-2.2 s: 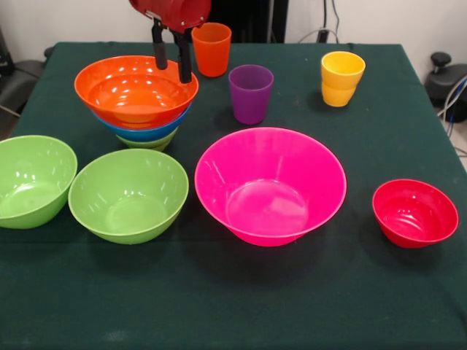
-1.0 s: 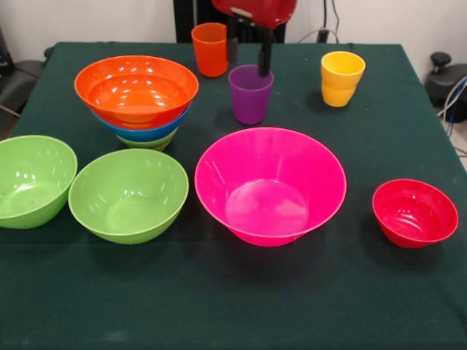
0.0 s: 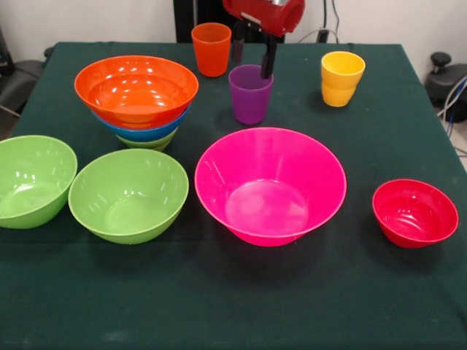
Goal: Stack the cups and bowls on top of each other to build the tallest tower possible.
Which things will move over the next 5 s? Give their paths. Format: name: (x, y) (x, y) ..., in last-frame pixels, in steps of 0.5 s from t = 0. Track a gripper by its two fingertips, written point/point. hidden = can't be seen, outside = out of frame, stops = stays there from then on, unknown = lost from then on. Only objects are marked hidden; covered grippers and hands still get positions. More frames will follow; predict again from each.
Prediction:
robot gripper: (236, 62)/(266, 77) (243, 76)/(272, 92) (261, 83)/(291, 99) (277, 83)/(307, 99) (272, 85)/(302, 103) (264, 91)/(293, 110) (259, 107)/(290, 126) (258, 123)/(288, 143) (255, 133)/(285, 152) (223, 142)/(250, 164) (188, 152)/(211, 175)

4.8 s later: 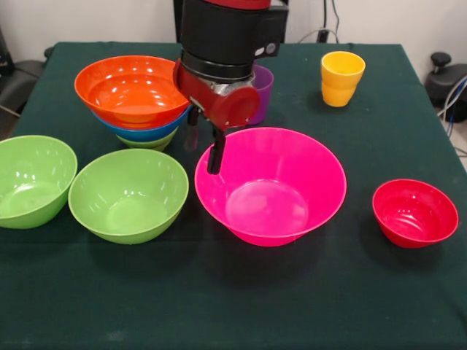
robot gripper: (190, 149)/(213, 173) (185, 157)/(207, 180) (184, 160)/(206, 183) (184, 164)/(205, 189) (184, 180)/(208, 206) (206, 198)/(237, 223) (208, 206)/(242, 231) (170, 207)/(199, 232) (149, 211)/(175, 236) (159, 219)/(185, 244) (167, 222)/(193, 247)

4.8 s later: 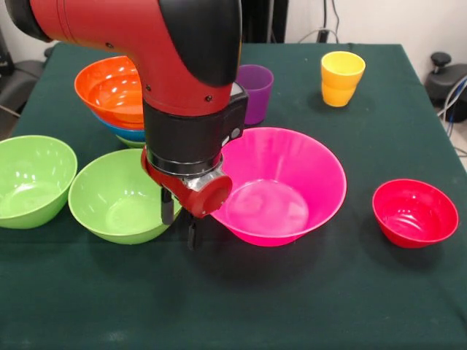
green bowl: (128, 196) (128, 196) (128, 196) (128, 196) (128, 196) (128, 196) (128, 196) (128, 196) (120, 193) stops
robot gripper: (167, 223)/(193, 248) (166, 221)/(192, 246) (144, 215)/(168, 241) (144, 217)/(167, 242) (149, 219)/(172, 245) (156, 221)/(178, 246) (158, 222)/(180, 247) (159, 222)/(180, 246) (149, 220)/(158, 231) (149, 221)/(153, 227) (147, 217)/(150, 222)

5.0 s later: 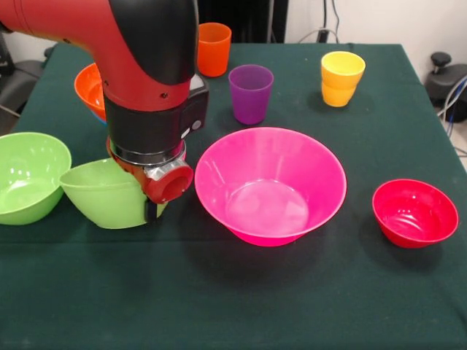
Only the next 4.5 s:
green bowl: (117, 192) (120, 189) (130, 200) (136, 222) (139, 216) (136, 195) (134, 185) (137, 176) (143, 149) (151, 117)
robot gripper: (147, 217)/(150, 222) (152, 213)/(155, 219) (165, 223)/(168, 229) (177, 242)/(181, 248) (183, 235)/(187, 241) (180, 214)/(183, 220) (179, 204)/(182, 210) (182, 194)/(185, 199) (190, 167)/(193, 171) (200, 135)/(203, 140)

